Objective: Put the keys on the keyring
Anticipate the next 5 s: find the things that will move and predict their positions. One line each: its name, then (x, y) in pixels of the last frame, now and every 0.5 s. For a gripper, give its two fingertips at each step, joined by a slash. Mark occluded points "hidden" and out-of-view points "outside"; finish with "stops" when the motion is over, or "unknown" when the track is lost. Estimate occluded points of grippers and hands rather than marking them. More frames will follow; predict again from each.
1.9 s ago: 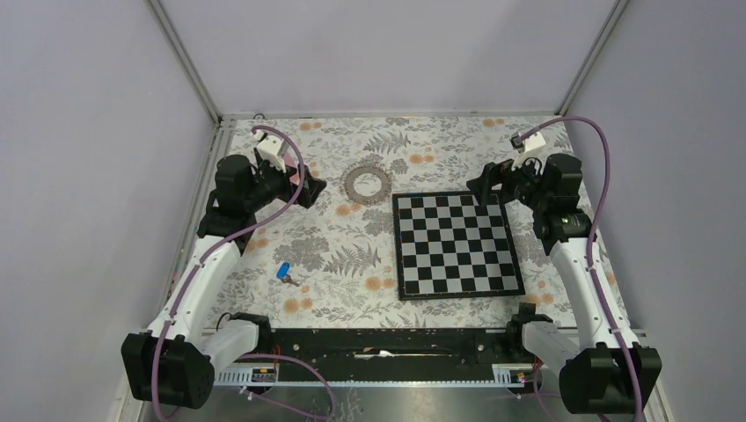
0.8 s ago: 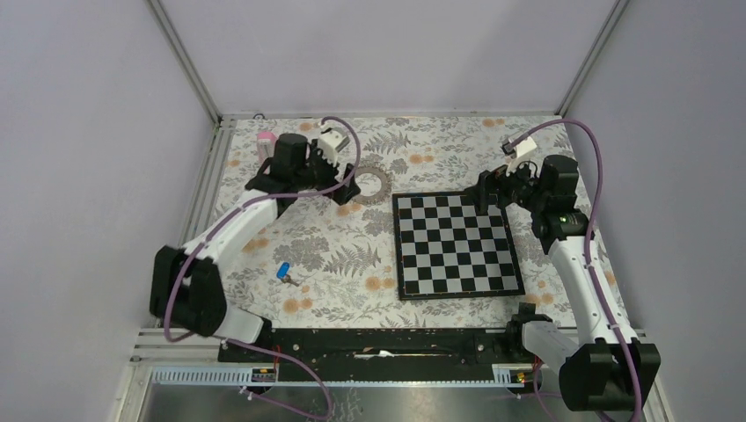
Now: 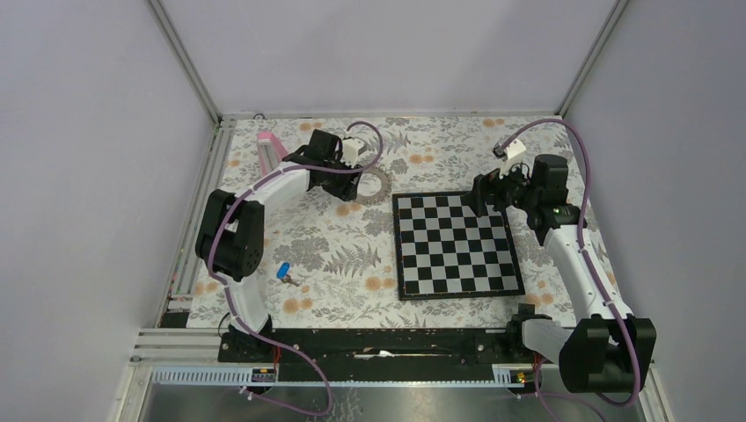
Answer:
robot's left gripper: (345, 190)/(356, 197) (362, 188)/(371, 195) (365, 198)/(374, 204) (365, 200)/(373, 205) (368, 202)/(369, 203) (368, 199)/(369, 200) (367, 204)/(369, 206) (365, 206)/(371, 210) (365, 204)/(369, 208) stops

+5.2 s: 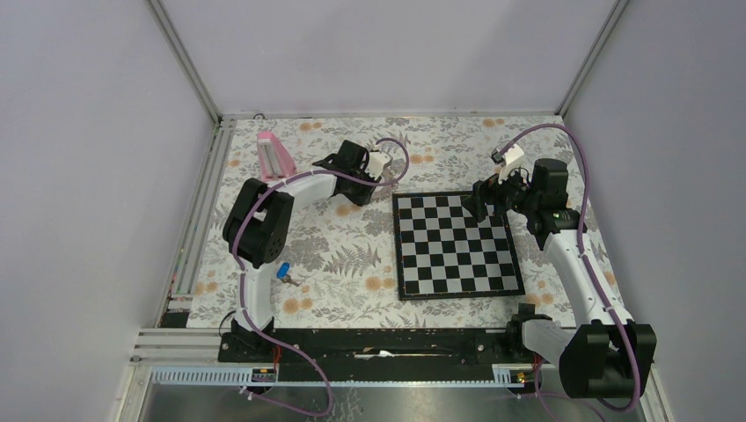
robot's left gripper: (365, 200)/(368, 202) (364, 198)/(367, 200) (361, 198)/(365, 201) (341, 196)/(349, 199) (348, 200)/(356, 202) (351, 198)/(357, 199) (351, 197)/(356, 197) (351, 195)/(355, 195) (354, 195)/(354, 195) (354, 185)/(354, 185) (367, 164)/(367, 164)
robot's right gripper: (463, 202)/(487, 185) (463, 202)/(487, 185) (463, 202)/(487, 186) (463, 202)/(487, 186) (463, 202)/(487, 185) (463, 203)/(487, 186) (463, 203)/(487, 186) (463, 203)/(487, 186) (463, 204)/(487, 187) (457, 202)/(480, 186) (425, 183)/(441, 161)

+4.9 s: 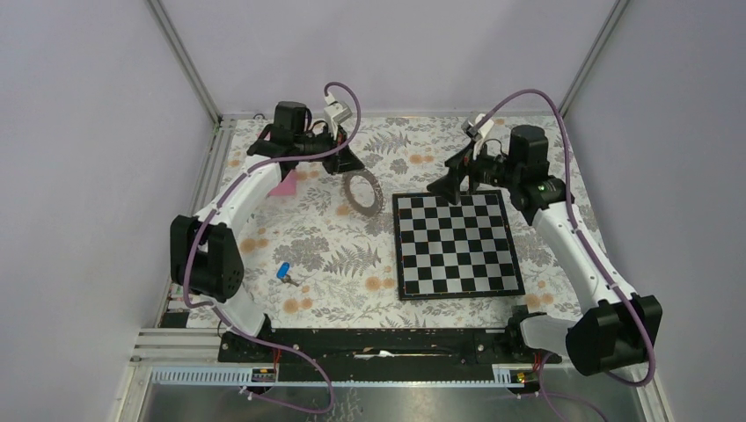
large metal keyring disc: (362, 192) (396, 207) (409, 204) (411, 216) (408, 215) (407, 215) (408, 218) (409, 228) (410, 231) (411, 224) (411, 214)
robot's left gripper: (365, 166)/(365, 166) (397, 171)/(397, 171) (405, 175)/(405, 175) (409, 181)/(409, 181) (410, 182)/(410, 182) (410, 183)/(410, 183) (411, 175)/(411, 183) (415, 188)/(414, 197) (413, 197)/(412, 203) (415, 204)/(415, 204) (411, 198)/(411, 198)
robot's right gripper: (427, 186)/(444, 164) (409, 175)/(414, 162) (410, 183)/(413, 174) (411, 184)/(413, 178) (411, 185)/(412, 181) (411, 183)/(411, 183) (411, 196)/(411, 196) (413, 202)/(413, 202) (414, 203)/(414, 203) (415, 204)/(416, 203) (424, 200)/(431, 182)

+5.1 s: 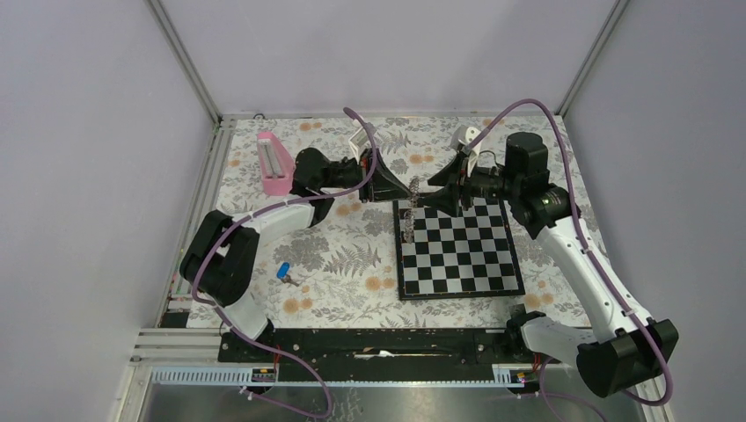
large metal keyring disc: (411, 211) (416, 221) (412, 221) (410, 222) (414, 220) (409, 224) (414, 220) (412, 227) (413, 227) (414, 229) (417, 232)
robot's left gripper: (412, 194)/(412, 194) (412, 195)/(412, 195) (412, 194)/(412, 194) (412, 195)/(412, 195) (412, 194)/(412, 194) (412, 194)/(412, 195) (416, 189)/(415, 194) (417, 196)/(416, 202) (413, 199)/(411, 210) (419, 206)/(417, 212) (420, 207)/(420, 207)
robot's right gripper: (422, 200)/(428, 182) (415, 197)/(418, 186) (414, 200)/(416, 192) (414, 195)/(414, 192) (414, 198)/(415, 192) (415, 197)/(415, 197) (420, 202)/(420, 202) (420, 207)/(420, 207) stops

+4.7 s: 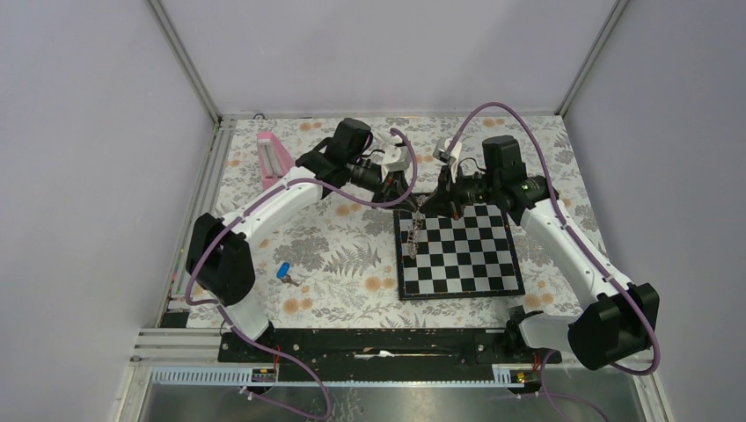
large metal keyring disc: (415, 232) (418, 232) (409, 217) (408, 217) (407, 221) (406, 239) (405, 257) (406, 266) (406, 265) (409, 220) (411, 217)
robot's left gripper: (419, 208)/(418, 210) (419, 205)/(419, 205) (413, 194)/(413, 194) (412, 196)/(412, 196) (413, 196)/(413, 196) (410, 211)/(410, 211) (406, 240)/(406, 240) (408, 247)/(408, 247) (409, 241)/(409, 241) (410, 203)/(410, 203) (412, 191)/(412, 191)
robot's right gripper: (420, 209)/(420, 209) (421, 207)/(424, 200) (420, 200)/(425, 188) (418, 196)/(419, 189) (416, 199)/(417, 194) (421, 202)/(422, 192) (425, 213)/(426, 201) (428, 224)/(429, 211) (430, 224)/(431, 211) (429, 214)/(431, 202) (421, 199)/(424, 189)

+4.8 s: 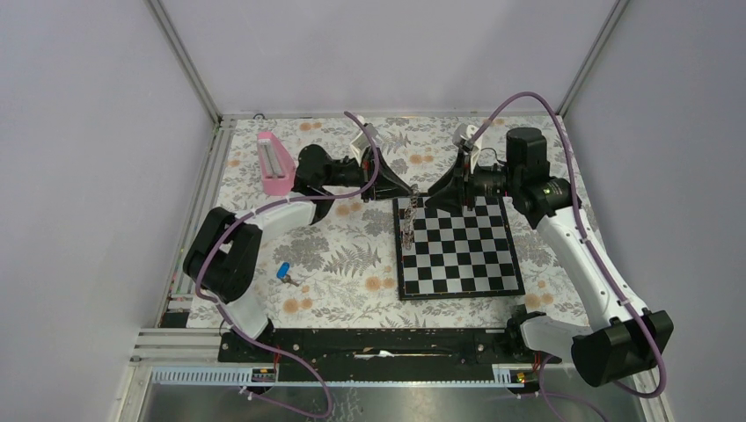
large metal keyring disc: (410, 218) (411, 215) (410, 216) (411, 217) (411, 218) (411, 221) (416, 221) (407, 226) (403, 230) (405, 243) (412, 254)
robot's left gripper: (413, 192)/(413, 192) (412, 192)/(412, 192) (413, 192)/(413, 192) (414, 192)/(414, 192) (414, 192)/(414, 192) (413, 193)/(413, 194) (393, 167)/(396, 192) (400, 189)/(398, 210) (408, 203)/(405, 214) (395, 200)/(392, 218) (391, 213)/(386, 231)
robot's right gripper: (425, 203)/(428, 191) (419, 195)/(422, 185) (417, 196)/(420, 188) (416, 196)/(417, 191) (415, 194)/(415, 192) (417, 197)/(417, 197) (424, 201)/(424, 201) (411, 207)/(411, 207) (408, 209)/(408, 209) (412, 225)/(412, 225) (414, 239)/(414, 239)

